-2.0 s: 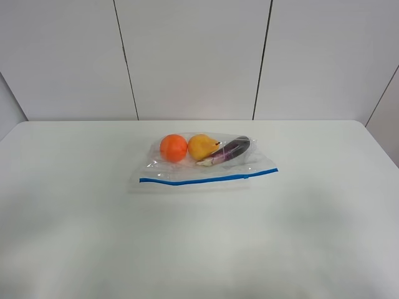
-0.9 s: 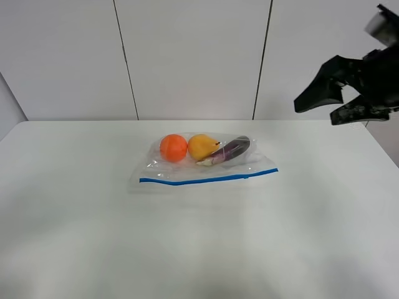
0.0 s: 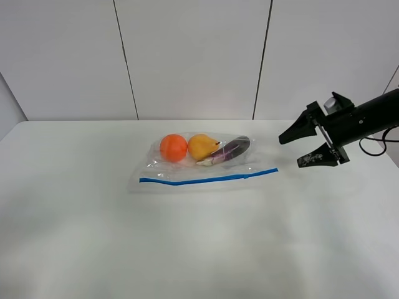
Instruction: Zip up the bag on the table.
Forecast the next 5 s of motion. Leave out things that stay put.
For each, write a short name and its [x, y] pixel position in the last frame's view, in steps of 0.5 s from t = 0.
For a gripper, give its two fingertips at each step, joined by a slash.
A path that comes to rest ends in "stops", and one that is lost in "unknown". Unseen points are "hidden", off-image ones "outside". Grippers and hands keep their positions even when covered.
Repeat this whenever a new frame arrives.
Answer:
clear zip bag of produce with blue zipper: [204, 159] [204, 159] [204, 159] [204, 158] [199, 154] [194, 149] stops
left gripper: outside outside outside outside outside outside outside outside [87, 106]/[86, 116] [189, 144]/[189, 157] [210, 148]/[219, 177]
right gripper: [280, 140]/[298, 163] [258, 157]/[272, 179] [263, 166]/[269, 175] [264, 168]/[267, 173] [258, 161]/[260, 166] [250, 154]/[253, 158] stops

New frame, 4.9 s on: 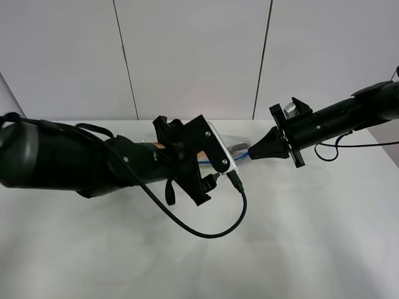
clear zip bag of produce with blue zipper: [193, 149] [193, 149] [193, 148] [193, 148] [193, 148] [193, 148] [193, 148] [193, 147] [203, 141] stops
left gripper: [209, 149]/[217, 177] [215, 143]/[227, 179] [218, 142]/[234, 179] [223, 146]/[234, 175] [226, 149]/[233, 170] [226, 155]/[230, 164] [226, 159]/[228, 161] [223, 158]/[225, 160] [195, 139]/[196, 141] [165, 129]/[166, 131] [145, 125]/[147, 127]
right gripper: [249, 151]/[251, 157] [248, 151]/[251, 157] [248, 151]/[251, 156] [248, 151]/[251, 156] [248, 151]/[251, 156] [248, 150]/[251, 156] [248, 150]/[251, 156] [247, 149]/[250, 155] [245, 145]/[248, 151] stops

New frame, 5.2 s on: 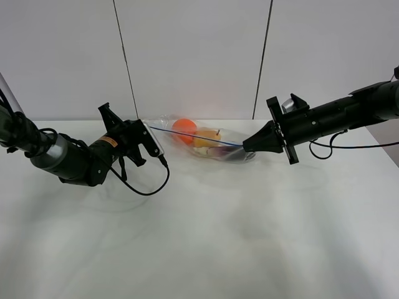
clear zip bag of produce with blue zipper: [201, 140] [198, 142] [198, 142] [198, 142] [198, 142] [198, 142] [198, 142] [198, 142] [198, 143] [199, 147] [200, 157]
left gripper: [140, 124]/[142, 126] [122, 122]/[129, 134] [105, 128]/[118, 144] [126, 153]/[126, 158] [107, 150]/[87, 151] [103, 129]/[68, 130] [85, 138]/[44, 138] outside outside outside outside
right gripper: [243, 144]/[245, 149] [247, 148]/[249, 154] [247, 148]/[249, 154] [247, 148]/[249, 154] [247, 148]/[249, 154] [247, 148]/[249, 154] [247, 148]/[249, 154] [247, 148]/[249, 154] [246, 148]/[251, 156] [255, 147]/[267, 157] [288, 142]/[319, 150]

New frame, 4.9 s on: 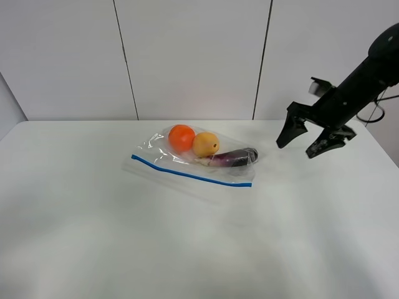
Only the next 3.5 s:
right gripper: [279, 145]/[308, 155] [317, 135]/[354, 134] [344, 165]/[386, 163] [374, 219]/[398, 219] outside outside outside outside

